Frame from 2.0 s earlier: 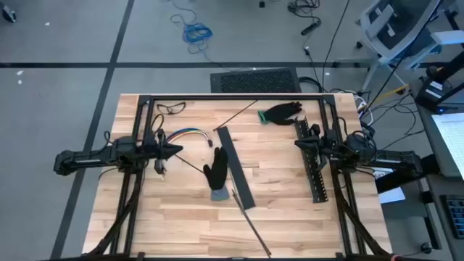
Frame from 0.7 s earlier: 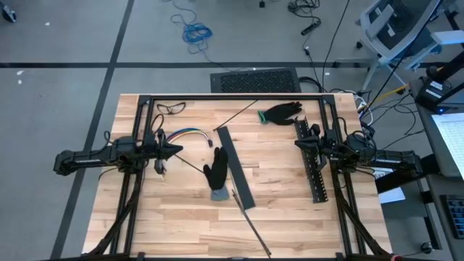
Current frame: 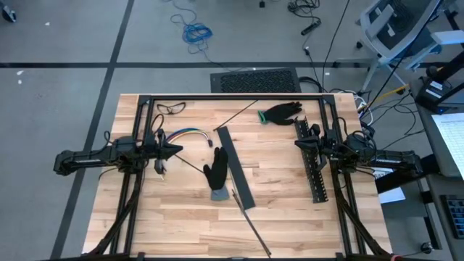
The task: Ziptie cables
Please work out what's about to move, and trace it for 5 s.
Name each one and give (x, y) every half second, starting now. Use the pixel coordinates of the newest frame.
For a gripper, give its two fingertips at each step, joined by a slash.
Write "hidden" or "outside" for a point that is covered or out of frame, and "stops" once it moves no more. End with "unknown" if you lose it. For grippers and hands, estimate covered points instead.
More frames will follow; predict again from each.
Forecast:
robot's right gripper: (294, 142)/(294, 142) (294, 142)/(294, 142) (294, 142)/(294, 142) (294, 142)/(294, 142) (294, 142)/(294, 142) (294, 142)/(294, 142) (294, 142)/(294, 142) (295, 141)/(295, 141) (317, 114)/(317, 114) (260, 137)/(260, 136) (248, 129)/(249, 129)

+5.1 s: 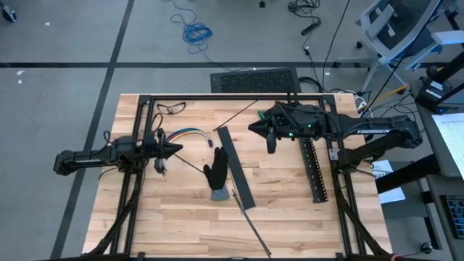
flat black plastic strip: (236, 167) (236, 167) (236, 167) (236, 167) (236, 167) (236, 167) (236, 167) (236, 167) (236, 167) (238, 166) (248, 156)
black zip tie: (251, 223) (251, 223) (251, 223) (251, 223) (251, 223) (256, 211) (261, 198) (261, 195) (261, 195) (264, 194) (282, 184)
black zip tie: (252, 225) (252, 225) (252, 225) (252, 225) (252, 225) (258, 212) (264, 199) (267, 195) (267, 195) (270, 194) (285, 186)
robot's left gripper: (184, 148)/(184, 148) (175, 136)/(175, 136) (206, 162)/(206, 162) (202, 141)/(202, 141) (202, 142)/(202, 142) (202, 140)/(202, 141) (201, 139)/(201, 139) (200, 138)/(200, 138) (199, 138)/(199, 138) (199, 137)/(199, 137) (198, 133)/(198, 133)
robot's right gripper: (249, 127)/(249, 127) (251, 108)/(251, 107) (271, 165)/(271, 164) (244, 211)/(244, 211) (247, 230)/(247, 230) (262, 220)/(262, 220) (270, 191)/(270, 191) (266, 170)/(266, 170) (233, 181)/(233, 181) (241, 190)/(241, 190) (253, 170)/(253, 170)

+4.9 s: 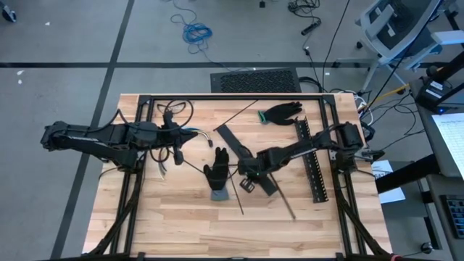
black glove with gray cuff: (217, 174) (217, 174) (217, 174) (217, 174) (218, 168) (225, 137) stops
flat black plastic strip: (246, 159) (255, 143) (255, 143) (255, 143) (256, 141) (259, 133) stops
black zip tie: (278, 188) (299, 167) stops
black zip tie: (281, 191) (302, 169) stops
black zip tie: (234, 185) (234, 185) (234, 185) (234, 185) (236, 178) (243, 144) stops
black zip tie: (236, 115) (233, 112) (233, 112) (233, 112) (232, 110) (231, 102) stops
black zip tie: (191, 165) (191, 165) (191, 165) (191, 165) (191, 163) (191, 149) stops
robot's left gripper: (198, 134)/(198, 134) (197, 131)/(197, 131) (198, 132)/(198, 132) (185, 128)/(185, 128) (174, 119)/(174, 120) (175, 120)/(175, 120) (177, 123)/(177, 123) (187, 129)/(187, 129) (193, 130)/(193, 130) (198, 140)/(198, 140) (198, 138)/(198, 138)
robot's right gripper: (252, 175)/(252, 175) (251, 147)/(251, 147) (234, 165)/(234, 165) (225, 174)/(225, 174) (215, 176)/(215, 176) (224, 137)/(224, 137) (230, 142)/(230, 142) (268, 163)/(269, 160) (285, 161)/(290, 158) (276, 159)/(281, 156) (292, 159)/(298, 157)

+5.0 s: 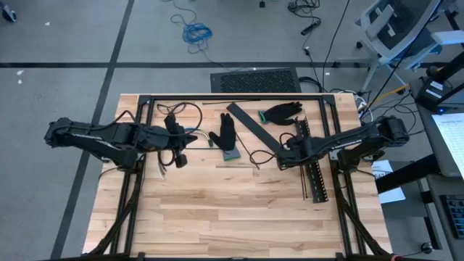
black zip tie: (299, 167) (299, 167) (299, 167) (292, 168) (271, 174) (271, 175) (271, 175) (271, 175) (271, 174) (269, 171) (260, 137)
black zip tie: (302, 169) (302, 169) (302, 169) (291, 171) (262, 182) stops
robot's left gripper: (198, 138)/(198, 138) (198, 139)/(198, 139) (198, 140)/(198, 140) (198, 140)/(198, 140) (196, 138)/(196, 139) (196, 138)/(196, 138) (196, 137)/(196, 137) (195, 137)/(196, 137) (194, 132)/(194, 132) (199, 127)/(199, 127) (202, 128)/(202, 128)
robot's right gripper: (292, 159)/(298, 157) (297, 161)/(304, 160) (297, 162)/(303, 161) (290, 163)/(290, 163) (274, 166)/(274, 166) (295, 183)/(297, 179) (299, 183)/(301, 178) (299, 184)/(300, 178) (301, 182)/(301, 182) (295, 183)/(295, 183) (278, 160)/(278, 160)

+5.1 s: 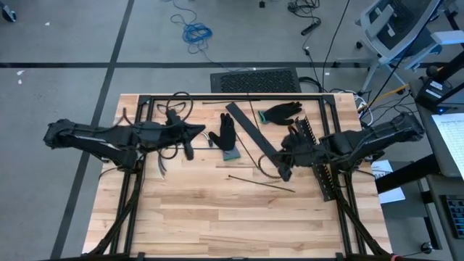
black zip tie: (258, 128) (243, 129) (229, 125) (217, 123) (214, 126) (213, 125) (212, 124) (213, 125) (215, 135) (212, 154) (218, 136)
robot's left gripper: (207, 125)/(207, 125) (209, 119)/(209, 120) (211, 110)/(209, 115) (213, 117)/(209, 121) (213, 116)/(210, 120) (213, 118)/(210, 122) (213, 119)/(213, 120) (214, 118)/(214, 118) (218, 121)/(218, 121) (217, 148)/(217, 148) (220, 124)/(220, 124)
robot's right gripper: (271, 157)/(271, 157) (252, 155)/(252, 155) (234, 159)/(234, 159) (230, 160)/(230, 160) (228, 162)/(228, 162) (228, 160)/(228, 160) (228, 159)/(228, 159) (228, 159)/(228, 159) (237, 168)/(238, 162) (249, 152)/(250, 144) (246, 143)/(248, 135)

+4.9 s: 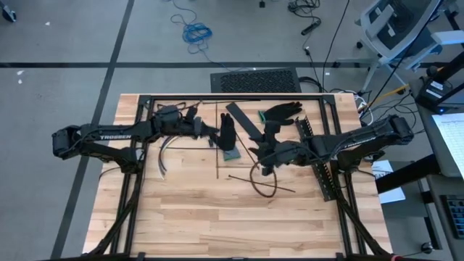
black zip tie: (217, 139) (225, 115) (225, 114) (225, 119) (225, 122) (231, 128) (225, 126) (222, 141) (220, 151) stops
robot's left gripper: (220, 129)/(220, 129) (228, 107)/(228, 107) (228, 107)/(228, 107) (228, 110)/(228, 110) (228, 111)/(228, 111) (227, 118)/(227, 118) (224, 116)/(224, 116) (225, 153)/(225, 153) (224, 159)/(224, 159) stops
robot's right gripper: (249, 146)/(250, 137) (242, 145)/(243, 136) (244, 149)/(245, 140) (245, 149)/(247, 141) (245, 149)/(247, 141) (246, 150)/(248, 141) (246, 149)/(249, 141) (242, 135)/(246, 131) (233, 113)/(237, 113) (225, 115)/(224, 118) (217, 116)/(217, 118)

